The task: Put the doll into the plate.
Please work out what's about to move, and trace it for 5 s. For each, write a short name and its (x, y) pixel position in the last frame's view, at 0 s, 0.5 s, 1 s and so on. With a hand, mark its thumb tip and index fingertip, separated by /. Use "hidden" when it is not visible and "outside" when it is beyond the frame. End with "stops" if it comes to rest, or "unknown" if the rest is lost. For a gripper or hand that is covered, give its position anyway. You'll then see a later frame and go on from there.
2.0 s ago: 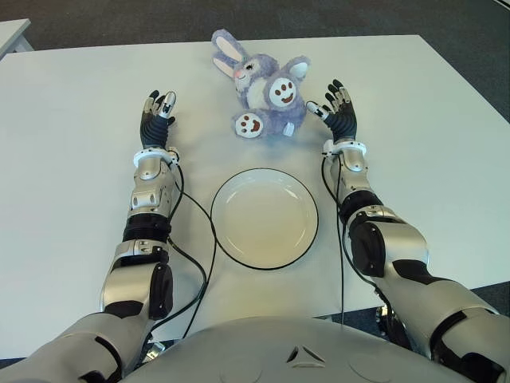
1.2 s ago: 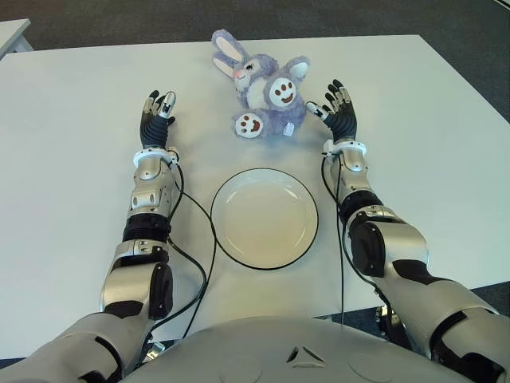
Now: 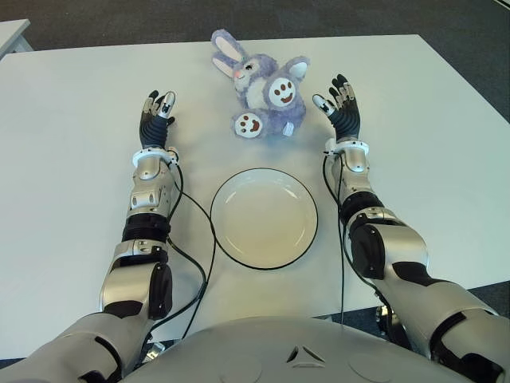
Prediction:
right robot hand: (315, 97)/(339, 75) (318, 93)/(342, 71) (318, 92)/(340, 68) (317, 92)/(338, 65) (316, 93)/(335, 61) (313, 95)/(333, 57) (312, 97)/(331, 53) (304, 99)/(326, 50) (300, 101)/(323, 49) (299, 97)/(321, 49) (296, 95)/(318, 50)

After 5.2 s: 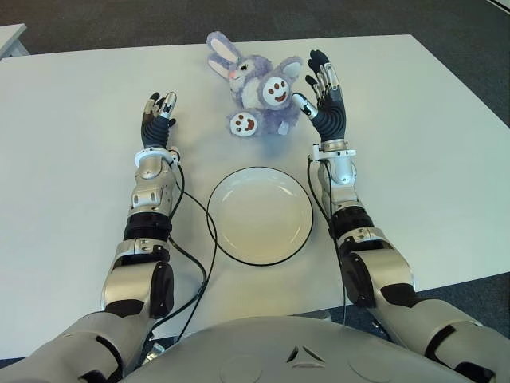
right robot hand: (295, 95)/(316, 50) (290, 96)/(308, 51) (284, 98)/(299, 52) (278, 102)/(289, 54) (273, 108)/(281, 55) (267, 114)/(275, 57) (260, 120)/(269, 58) (256, 122)/(265, 59) (254, 122)/(263, 61) (254, 122)/(263, 66) (262, 113)/(274, 69)

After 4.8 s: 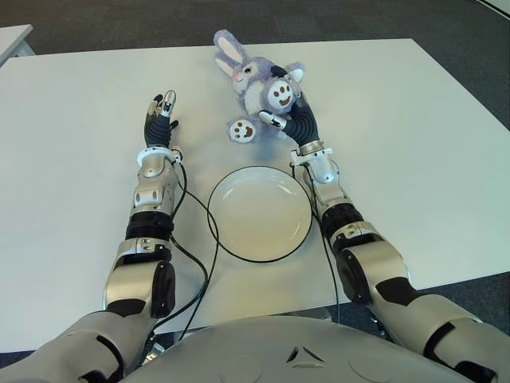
purple plush rabbit doll: (261, 92) (263, 91) (265, 90) (266, 89) (268, 89) (268, 89) (267, 92) (262, 102) (257, 109) stops
right robot hand: (261, 113)/(272, 69) (264, 112)/(277, 69) (265, 109)/(281, 69) (267, 108)/(283, 70) (270, 105)/(286, 73) (277, 102)/(289, 76) (287, 103)/(293, 79) (290, 102)/(295, 80) stops

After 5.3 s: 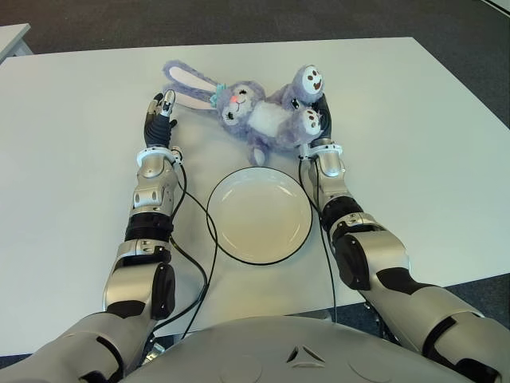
purple plush rabbit doll: (260, 113) (263, 113) (267, 113) (272, 111) (276, 110) (280, 107) (286, 103) (286, 93) (285, 85) (286, 79) (288, 72)
right robot hand: (294, 101)/(299, 81) (300, 98)/(303, 80) (303, 96)/(307, 79) (309, 93)/(312, 77) (313, 90)/(317, 74) (318, 87)/(322, 71) (325, 81)/(329, 65) (328, 68)/(332, 54) (330, 58)/(334, 44) (333, 50)/(337, 37) (337, 42)/(341, 30)

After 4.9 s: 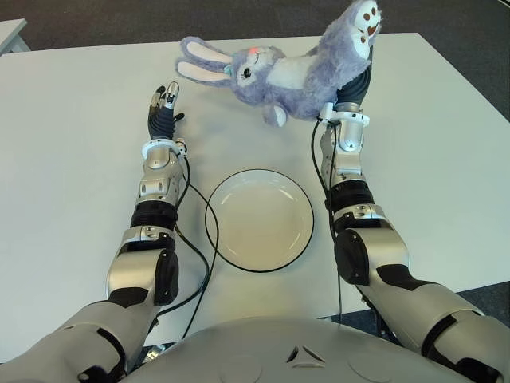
purple plush rabbit doll: (288, 73) (287, 65) (287, 56) (288, 60) (284, 69) (276, 83) (271, 95) (264, 106) (258, 112) (254, 115) (250, 119)
right robot hand: (336, 44)/(340, 31) (341, 35)/(344, 24) (346, 26)/(348, 18) (350, 31)/(350, 21) (347, 41)/(347, 29) (338, 54)/(337, 41) (328, 67)/(328, 52) (318, 82)/(320, 64) (309, 92)/(314, 72) (303, 100)/(307, 78) (297, 109)/(301, 83)

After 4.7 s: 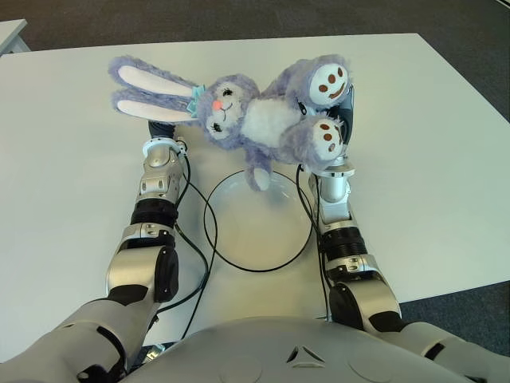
purple plush rabbit doll: (253, 117) (248, 120) (245, 123) (244, 126) (245, 124) (246, 118) (243, 115) (236, 122) (232, 132) (229, 138) (227, 141)
right robot hand: (300, 105)/(304, 81) (295, 112)/(299, 85) (291, 118)/(296, 88) (290, 120)/(295, 89) (292, 117)/(299, 86) (294, 111)/(302, 79) (291, 109)/(297, 75) (283, 115)/(287, 80) (278, 129)/(279, 91) (274, 136)/(274, 97) (271, 140)/(270, 100)

